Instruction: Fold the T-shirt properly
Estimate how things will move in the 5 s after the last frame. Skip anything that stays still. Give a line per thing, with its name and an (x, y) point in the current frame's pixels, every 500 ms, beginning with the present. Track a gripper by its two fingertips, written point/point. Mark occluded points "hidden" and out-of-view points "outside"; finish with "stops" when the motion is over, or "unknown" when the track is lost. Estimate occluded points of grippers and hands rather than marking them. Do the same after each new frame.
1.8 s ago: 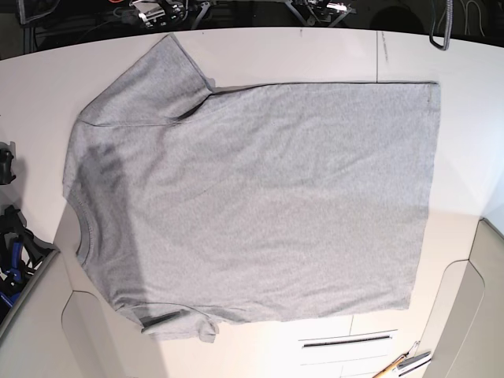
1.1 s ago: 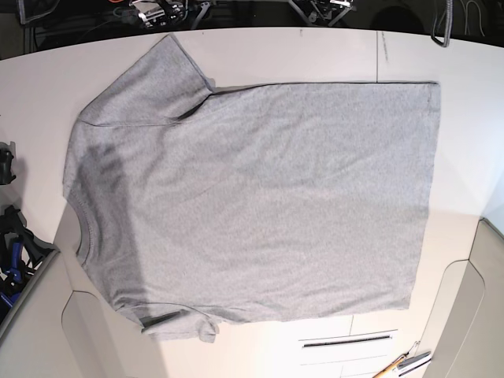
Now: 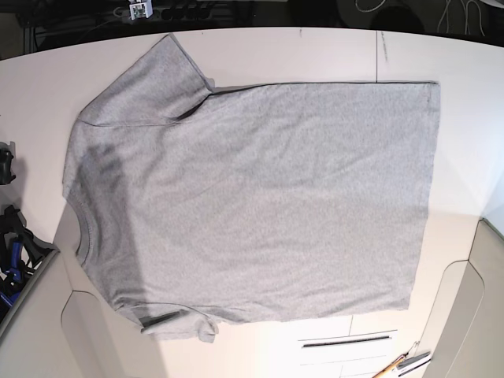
robot's left gripper: outside outside (378, 23)/(377, 23) (397, 54)/(397, 54) (397, 55)/(396, 55) (397, 61)/(397, 60) (396, 60)/(395, 60) (396, 60)/(395, 60) (395, 58)/(394, 58) (395, 59)/(394, 59) (403, 74)/(403, 74)
robot's right gripper: outside (126, 4)/(126, 4) (62, 76)/(62, 76) (52, 113)/(52, 113) (55, 126)/(51, 123) (52, 132)/(39, 115) (62, 123)/(51, 107) (75, 126)/(64, 110) (89, 126)/(79, 111) (106, 127)/(97, 116) (104, 119)/(103, 119)

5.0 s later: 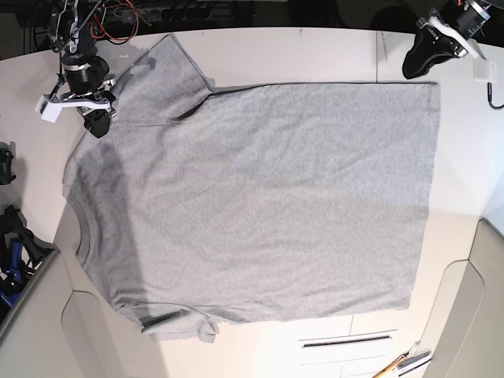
grey T-shirt: (247, 196) (247, 196) (247, 196) (247, 196) (247, 196) (246, 193) (246, 179) (246, 163) (246, 154) (244, 161) (242, 169)
robot's left gripper: (403, 74)/(403, 74) (448, 108)/(438, 107) (451, 92)/(440, 95) (429, 98)/(419, 100) (423, 97)/(421, 98) (422, 100)/(420, 100) (439, 86)/(438, 86) (441, 71)/(440, 71) (454, 44)/(453, 44) (458, 65)/(457, 65) (444, 101)/(442, 101)
robot's right gripper: (104, 119)/(103, 119) (104, 119)/(103, 118) (104, 120)/(103, 119) (104, 120)/(103, 119) (104, 120)/(103, 119) (105, 117)/(104, 116) (93, 95)/(92, 94) (84, 76)/(82, 76) (80, 60)/(79, 59) (80, 75)/(79, 74) (69, 135)/(67, 135)

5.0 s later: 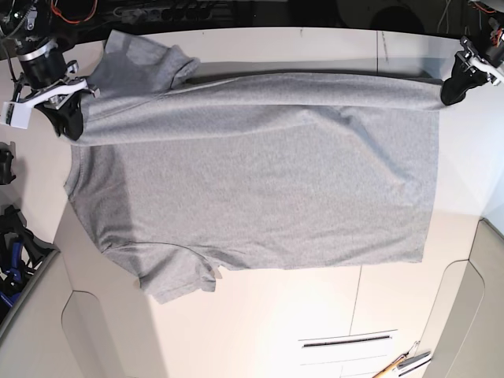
grey T-shirt: (242, 169) (243, 172) (243, 175) (244, 179) stops
robot's left gripper: (444, 101)/(442, 101) (445, 118)/(444, 118) (468, 124)/(467, 124) (440, 135)/(438, 134) (446, 132)/(444, 132) (448, 133)/(443, 132) (451, 134)/(441, 132) stops
robot's right gripper: (69, 135)/(67, 135) (96, 146)/(95, 146) (97, 149)/(95, 149) (95, 148)/(94, 148) (87, 162)/(86, 162) (89, 161)/(84, 160) (85, 190)/(72, 188) (22, 180)/(19, 179) (74, 88)/(71, 87) (138, 67)/(123, 63) (139, 67)/(139, 67)

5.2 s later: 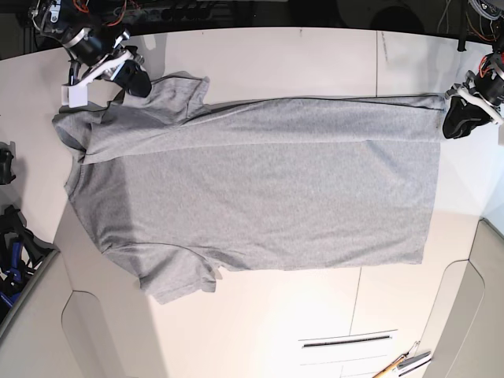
grey T-shirt: (242, 182) (244, 186) (245, 187) (245, 187) (245, 187) (245, 187) (245, 188) (244, 183) (243, 166) (241, 147) (240, 136)
robot's left gripper: (449, 135)/(439, 134) (449, 135)/(439, 133) (449, 135)/(439, 133) (448, 135)/(439, 133) (409, 121)/(409, 121) (403, 126)/(402, 126) (403, 125)/(402, 125) (403, 104)/(402, 104) (398, 73)/(398, 73) (409, 53)/(409, 53) (409, 56)/(409, 56)
robot's right gripper: (140, 94)/(139, 94) (161, 184)/(160, 184) (169, 219)/(153, 220) (155, 211)/(152, 211) (92, 180)/(92, 180) (93, 150)/(93, 150) (88, 136)/(88, 136) (76, 129)/(76, 129) (78, 97)/(78, 97) (64, 82)/(64, 82) (61, 84)/(61, 84)

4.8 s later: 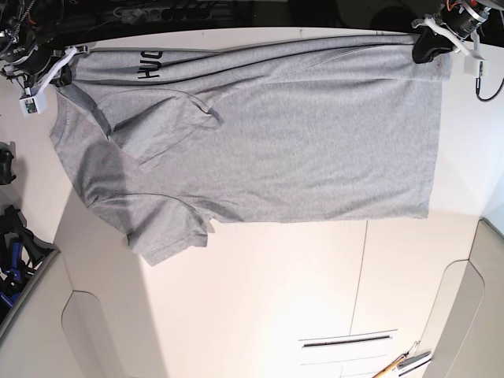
robot's left gripper: (410, 53)/(409, 53) (408, 73)/(406, 72) (413, 96)/(402, 91) (416, 101)/(405, 96) (417, 105)/(406, 100) (417, 107)/(406, 102) (439, 154)/(428, 150) (477, 196)/(470, 199) (456, 189)/(450, 196) (437, 200)/(429, 205) (428, 204)/(419, 209)
robot's right gripper: (60, 82)/(60, 82) (59, 104)/(59, 104) (30, 197)/(16, 198) (51, 223)/(36, 219) (87, 211)/(73, 206) (105, 208)/(91, 206) (100, 205)/(98, 205) (101, 205)/(99, 205) (111, 206)/(110, 206) stops

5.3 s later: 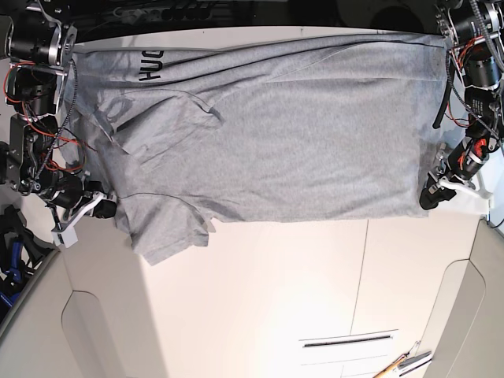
grey T-shirt: (242, 136) (242, 136) (242, 136) (243, 134) (243, 121) (240, 101) (236, 96) (234, 95) stops
robot's left gripper: (427, 204)/(418, 208) (425, 201)/(416, 204) (422, 202)/(421, 202) (429, 206)/(428, 206) (449, 181)/(448, 181) (459, 144)/(458, 144) (451, 124)/(450, 124) (447, 116)/(447, 116) (451, 121)/(444, 121) (452, 125)/(444, 125) (452, 126)/(445, 126)
robot's right gripper: (111, 206)/(110, 205) (111, 206)/(110, 206) (111, 207)/(110, 207) (105, 217)/(104, 217) (82, 177)/(81, 177) (61, 151)/(60, 151) (62, 145)/(61, 145) (61, 143)/(60, 143) (64, 146)/(52, 145) (44, 176)/(33, 175) (114, 203)/(95, 206)

